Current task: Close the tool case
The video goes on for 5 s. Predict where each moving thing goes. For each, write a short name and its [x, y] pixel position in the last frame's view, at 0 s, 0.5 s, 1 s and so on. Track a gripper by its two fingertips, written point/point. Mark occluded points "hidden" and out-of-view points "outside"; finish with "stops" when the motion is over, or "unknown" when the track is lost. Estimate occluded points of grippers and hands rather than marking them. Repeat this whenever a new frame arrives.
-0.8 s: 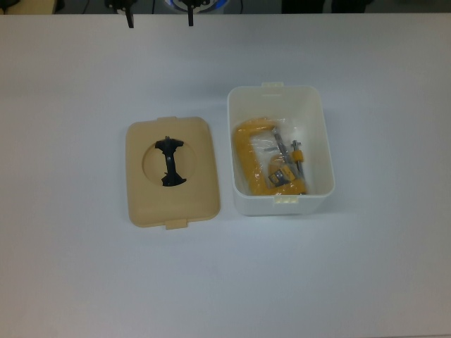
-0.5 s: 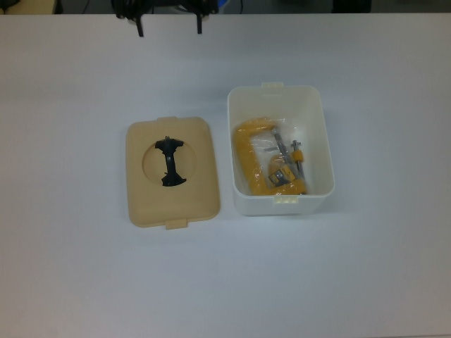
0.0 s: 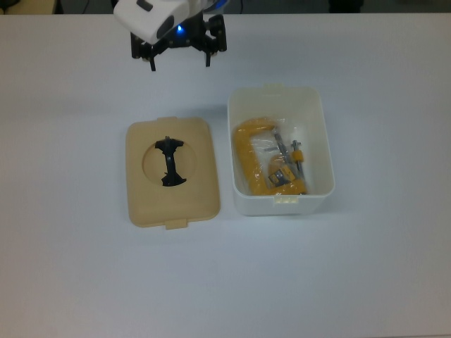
tan lid with black handle: [173, 172] [173, 172] [173, 172] [173, 172] [171, 172] [160, 172] [128, 151] [158, 138] [221, 132] [258, 129] [268, 131]
gripper: [155, 68]/[205, 64] [143, 104]/[189, 103] [128, 137]/[172, 136] [135, 142]/[174, 141] [158, 150]/[172, 149] [160, 151]/[165, 151] [119, 117]/[124, 118] [152, 103]/[158, 104] [229, 97]/[235, 98] [257, 96]/[263, 96] [268, 100]/[274, 100]

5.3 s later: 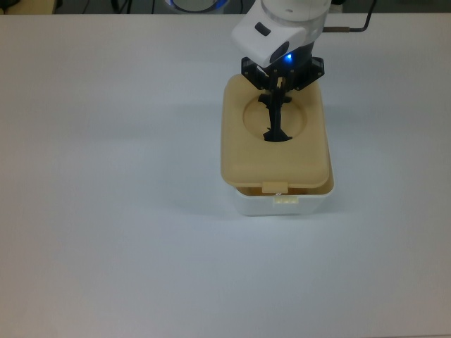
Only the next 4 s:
gripper: [274, 101]/[279, 101] [278, 105]/[283, 105] [263, 106]/[293, 107] [208, 66]/[261, 71] [134, 9]/[190, 14] [140, 20]/[194, 24] [139, 25]/[193, 29] stops

